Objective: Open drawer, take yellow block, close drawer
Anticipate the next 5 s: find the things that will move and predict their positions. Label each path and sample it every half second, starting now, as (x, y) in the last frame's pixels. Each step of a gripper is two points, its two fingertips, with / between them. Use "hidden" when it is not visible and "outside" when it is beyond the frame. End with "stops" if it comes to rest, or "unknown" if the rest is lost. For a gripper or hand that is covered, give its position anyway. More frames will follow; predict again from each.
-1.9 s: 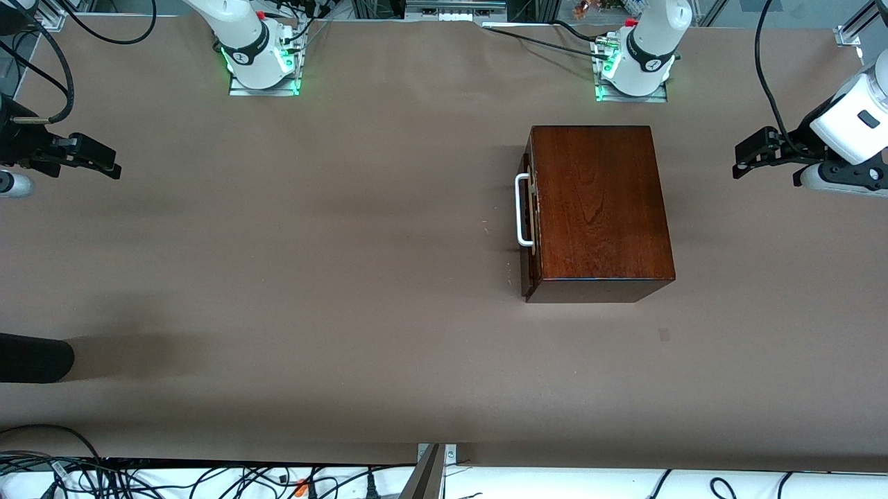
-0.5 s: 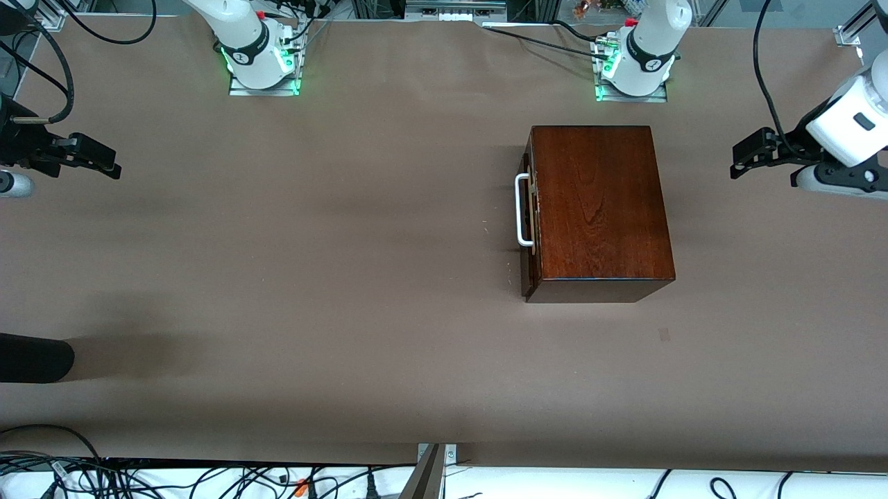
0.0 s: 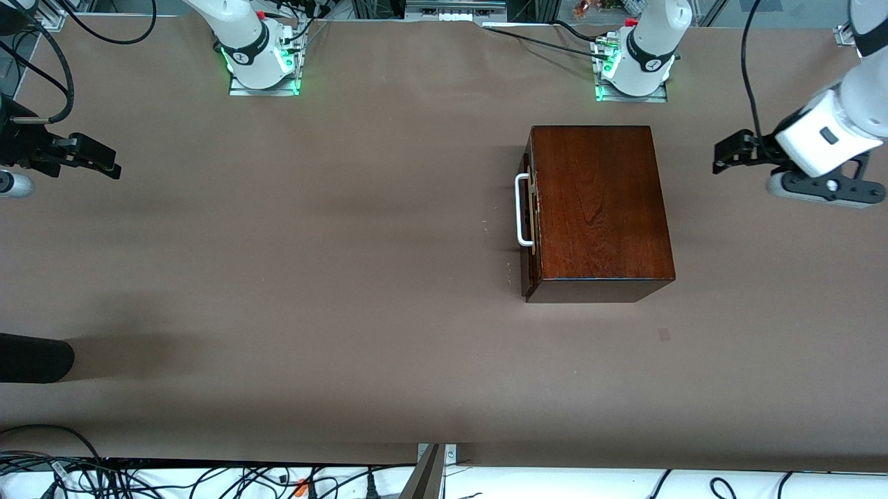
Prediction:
robot's left gripper: (715, 168)/(769, 176) (623, 175)/(674, 186) (531, 179)/(579, 186) (482, 189)/(525, 189) (477, 199)/(517, 197) (484, 211)/(523, 209) (486, 210)/(523, 210) (487, 214)/(523, 213) (484, 216)/(521, 215) (475, 218)/(512, 216) (470, 219)/(507, 217)

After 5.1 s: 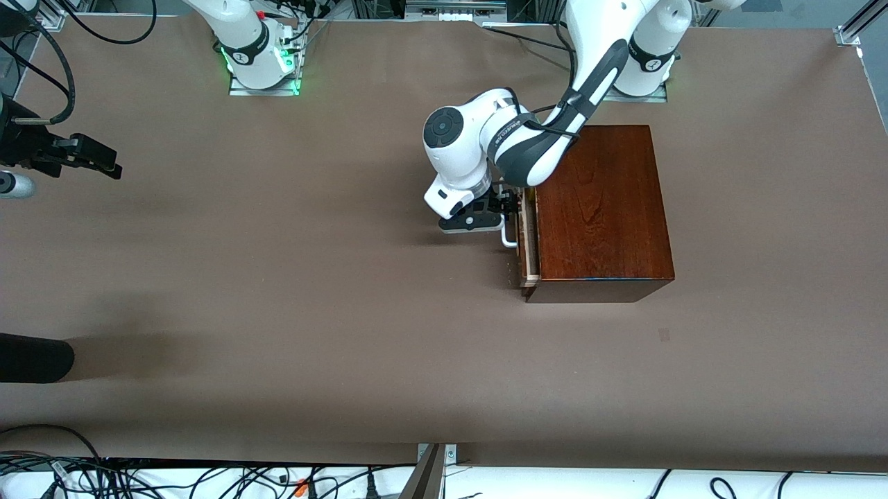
wooden drawer with white handle: (573, 213) (557, 213) (551, 213) (540, 213) (528, 213) stops
yellow block: hidden (523, 186) (517, 186) (506, 186) (494, 186) (487, 186) (487, 186) hidden (487, 186) stops
robot's left gripper: (467, 219)/(505, 217) (449, 218)/(487, 217) (442, 218)/(480, 217) (440, 219)/(479, 217) (418, 217)/(456, 217) (415, 217)/(454, 217) (432, 205)/(475, 204) (534, 204)/(586, 205) (667, 202)/(724, 209) (726, 179)/(779, 187) (735, 181)/(790, 183)
robot's right gripper: (62, 172)/(117, 174) (62, 172)/(118, 174) (62, 172)/(118, 174) (62, 172)/(118, 174) (62, 172)/(118, 174) (62, 172)/(118, 174) (63, 172)/(118, 174) (81, 168)/(136, 173) (212, 123)/(254, 150) (384, 92)/(403, 132) (472, 112)/(472, 152)

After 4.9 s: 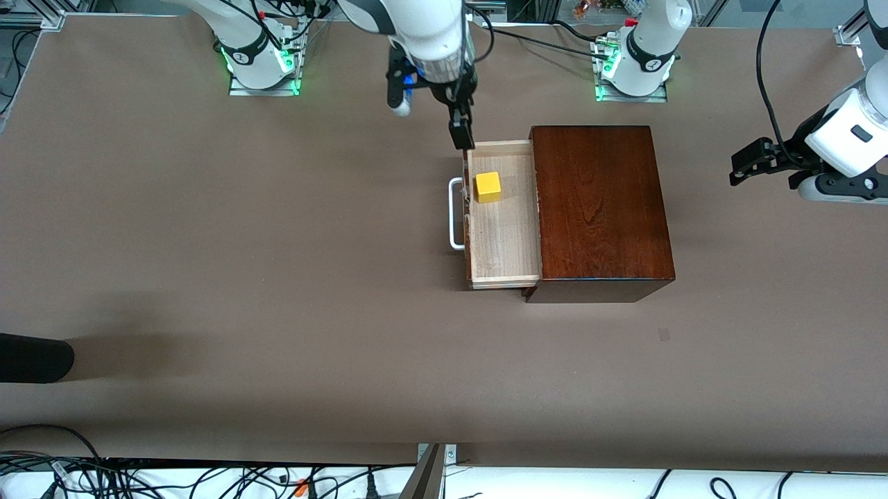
yellow block: (487, 186) (487, 186) (487, 186) (488, 182) (489, 170) (491, 158) (394, 145) (290, 152) (268, 160) (270, 174) (293, 190)
robot's left gripper: (734, 180)/(789, 183) (737, 167)/(793, 169) (733, 162)/(790, 165) (733, 162)/(790, 165) (733, 162)/(790, 165) (733, 162)/(790, 165) (719, 156)/(774, 162) (626, 140)/(671, 168) (518, 142)/(548, 180) (462, 152)/(469, 196) (444, 166)/(438, 205)
robot's right gripper: (469, 108)/(470, 148) (480, 141)/(480, 177) (481, 160)/(483, 194) (484, 163)/(487, 196) (487, 177)/(489, 196) (488, 151)/(490, 174) (391, 134)/(405, 157) (247, 137)/(270, 154) (229, 149)/(253, 157) (260, 173)/(280, 177) (283, 190)/(302, 192)

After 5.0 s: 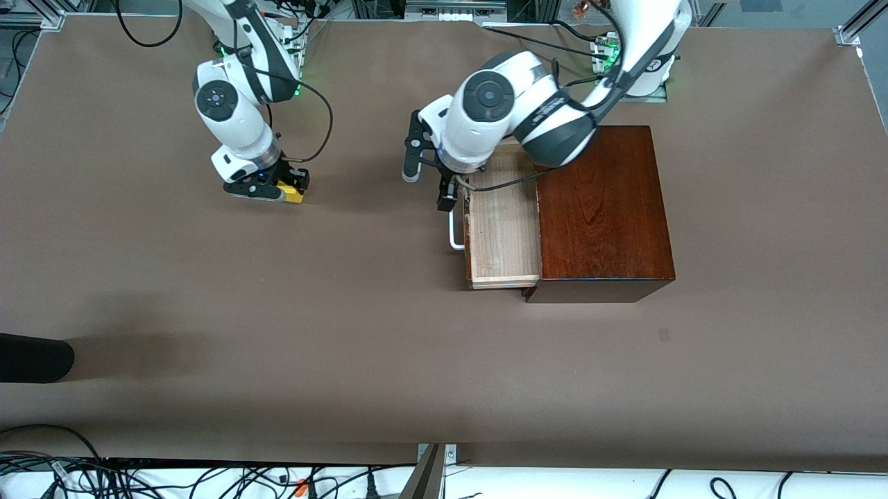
wooden drawer with white handle: (522, 213) (522, 213) (522, 213) (527, 213) (540, 213) (571, 213) (588, 213) stops
robot's left gripper: (446, 164)/(441, 203) (435, 180)/(427, 216) (443, 190)/(434, 225) (447, 190)/(440, 225) (463, 190)/(460, 226) (497, 197)/(498, 235) (513, 207)/(516, 245) (497, 193)/(505, 233) (554, 188)/(577, 228) (643, 186)/(679, 224) (706, 178)/(762, 196)
robot's right gripper: (281, 189)/(300, 192) (296, 195)/(315, 196) (293, 196)/(322, 198) (251, 178)/(288, 181) (159, 155)/(201, 154) (89, 149)/(140, 150) (64, 152)/(120, 154) (62, 161)/(119, 165) (56, 166)/(114, 170) stops

